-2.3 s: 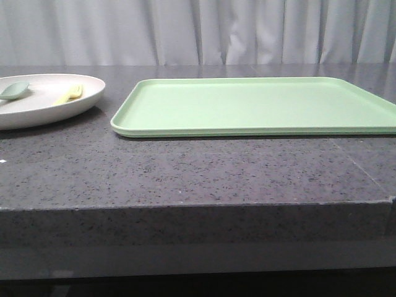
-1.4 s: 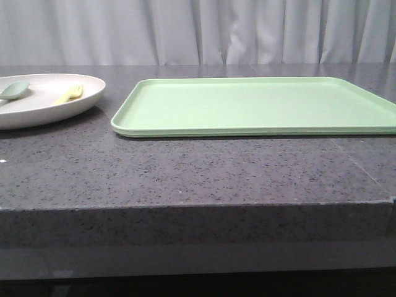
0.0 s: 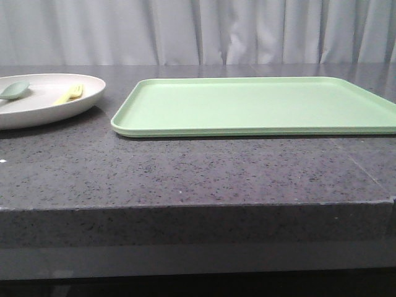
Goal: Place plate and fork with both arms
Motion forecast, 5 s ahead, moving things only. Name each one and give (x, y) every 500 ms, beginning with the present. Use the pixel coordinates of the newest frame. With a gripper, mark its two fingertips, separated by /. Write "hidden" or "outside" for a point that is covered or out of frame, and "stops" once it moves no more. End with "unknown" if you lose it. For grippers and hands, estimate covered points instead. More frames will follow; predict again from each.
pale pink plate: (30, 101) (30, 101) (30, 101) (30, 101) (30, 101) (31, 101) (35, 101) (74, 75) (154, 69) (199, 78) (214, 87)
yellow fork: (67, 97) (67, 97) (67, 97) (67, 97) (67, 97) (68, 97) (73, 98) (113, 75) (191, 71) (232, 81) (244, 91)
grey-green spoon: (2, 95) (2, 95) (2, 95) (2, 95) (2, 95) (4, 94) (14, 93) (42, 67) (127, 63) (172, 71) (189, 81)
robot's left gripper: outside outside outside outside outside outside outside outside (85, 66)/(87, 64) (139, 86)/(141, 84) (147, 99)/(148, 98)

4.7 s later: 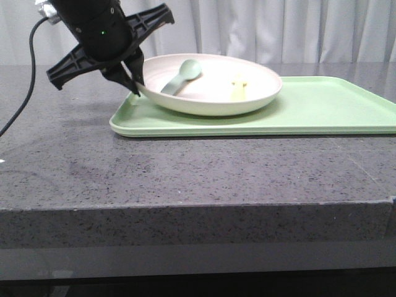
pale pink plate: (209, 84) (217, 89) (216, 92) stops
yellow fork: (239, 89) (247, 93) stops
grey-green spoon: (181, 78) (194, 83) (191, 87) (189, 87) stops
robot's left gripper: (140, 91)/(142, 90) (149, 100)/(151, 99) (137, 83)/(163, 69) outside outside outside outside stops
robot's right gripper: outside outside outside outside outside outside (250, 46)/(299, 48) (243, 69)/(278, 69) (247, 87)/(273, 87) (250, 94)/(268, 94) (251, 94)/(264, 95)

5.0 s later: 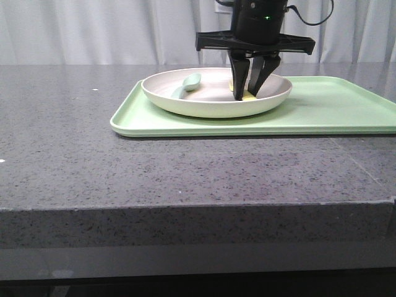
yellow fork: (245, 93) (251, 85) (266, 62) (291, 37) (347, 65) (355, 91) (353, 95) (352, 95) (349, 103) stops
robot's right gripper: (251, 94)/(264, 95) (253, 93)/(265, 93) (256, 76)/(268, 77) (297, 32)/(310, 33) (357, 59)/(371, 59) (366, 96)/(380, 97) (358, 94)/(372, 95) (358, 94)/(372, 95) (348, 102)/(381, 104) (363, 2)/outside outside

